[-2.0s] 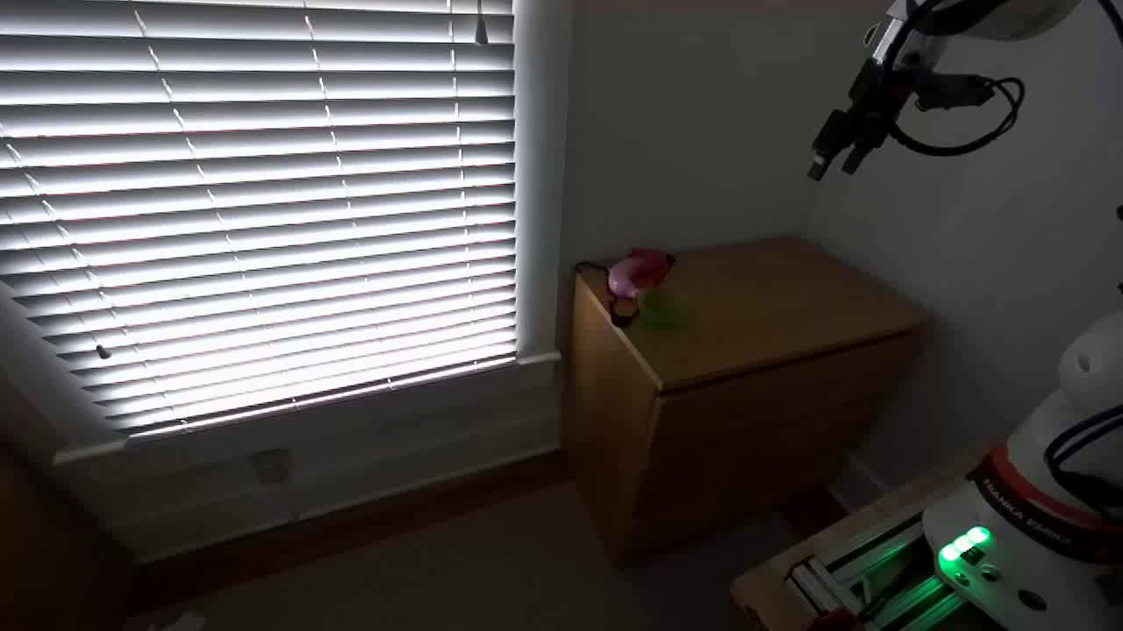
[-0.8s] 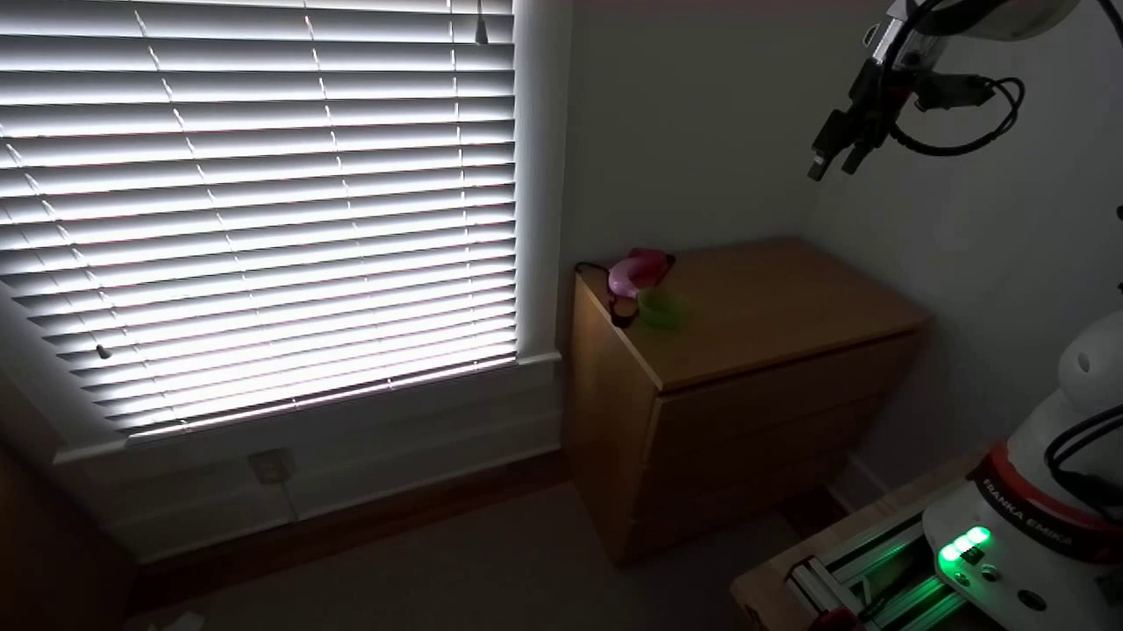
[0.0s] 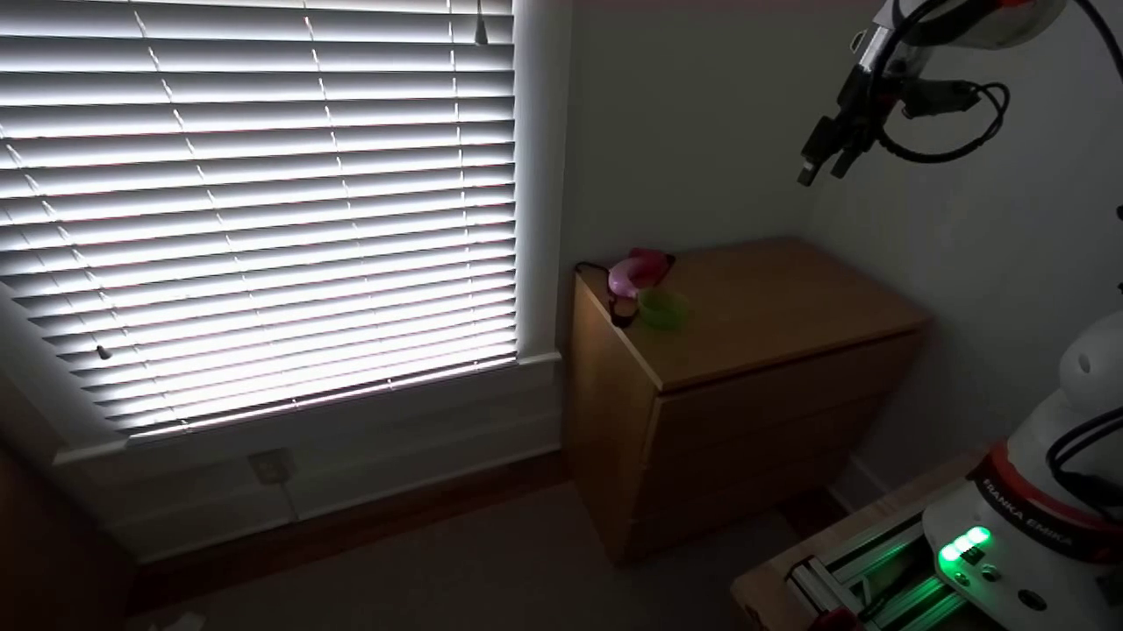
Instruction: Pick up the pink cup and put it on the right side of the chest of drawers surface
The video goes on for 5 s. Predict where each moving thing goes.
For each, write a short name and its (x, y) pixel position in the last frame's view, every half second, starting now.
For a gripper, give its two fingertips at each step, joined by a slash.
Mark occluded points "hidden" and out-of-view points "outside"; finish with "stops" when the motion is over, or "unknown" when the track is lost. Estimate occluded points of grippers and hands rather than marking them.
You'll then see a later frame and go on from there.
black robot gripper: (804, 184)/(837, 175) (720, 230)/(750, 213) (688, 239)/(718, 225) (660, 245)/(689, 235) (635, 250)/(665, 243) (635, 250)/(665, 243) (629, 265)/(658, 257) (627, 275)/(655, 266) (630, 274)/(658, 265) stops

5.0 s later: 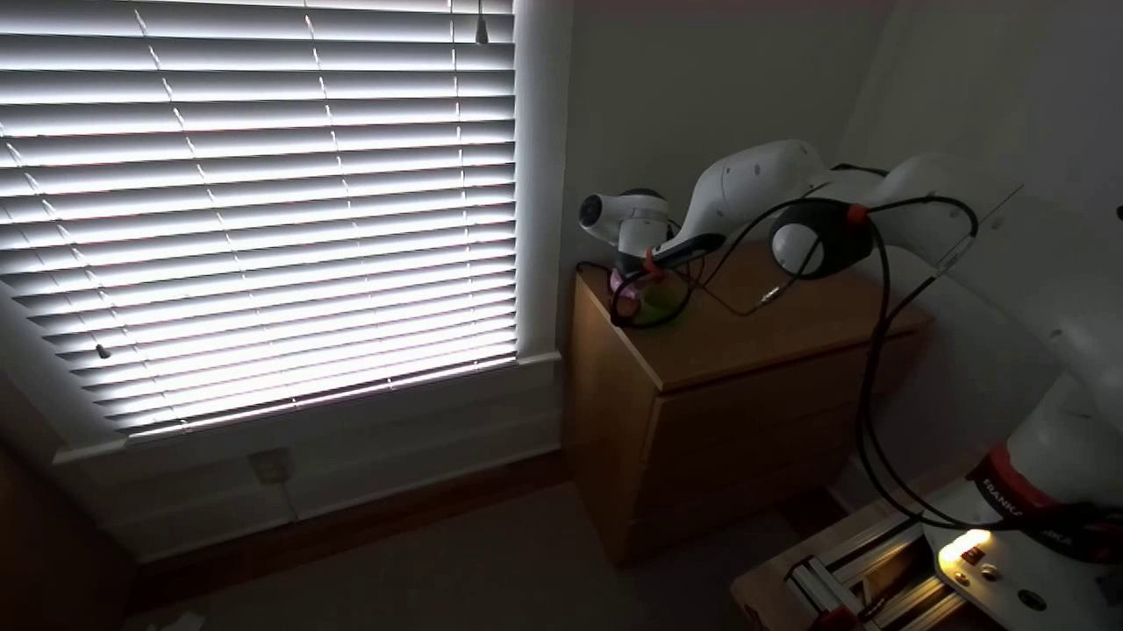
pink cup: (648, 270) (648, 270) (651, 270) (687, 250) (719, 232) (731, 220) (743, 208) (758, 204) (774, 203) (772, 204) (795, 209)
black robot gripper: (637, 273)/(663, 263) (648, 268)/(656, 265) (654, 266)/(660, 263) (682, 244)/(686, 240) (708, 223)/(711, 219) (727, 209)/(731, 206) (746, 195)/(751, 193) (767, 192)/(771, 191) (788, 193)/(791, 193) (784, 193)/(790, 193) (809, 198)/(814, 198)

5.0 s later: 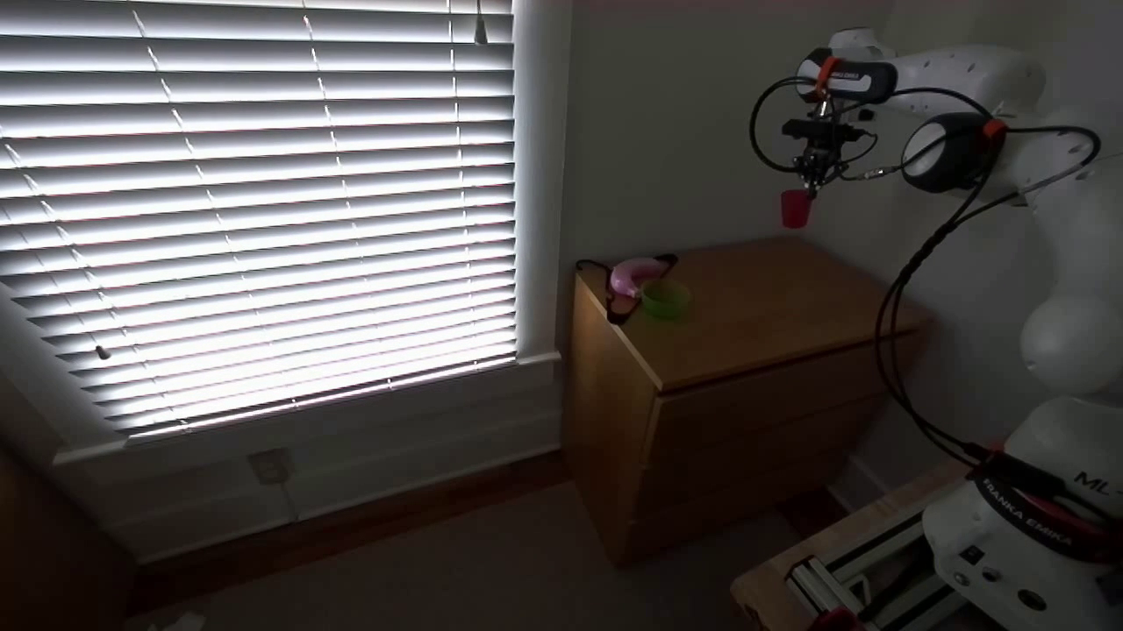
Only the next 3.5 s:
pink cup: (795, 209) (816, 212) (818, 219) (828, 230) (832, 244) (835, 257) stops
black robot gripper: (809, 198)/(814, 198) (828, 206)/(833, 206) (828, 214)/(833, 214) (837, 225)/(843, 227) (841, 237)/(846, 239) (844, 248)/(849, 250) (838, 248)/(855, 251) (823, 213)/(853, 219)

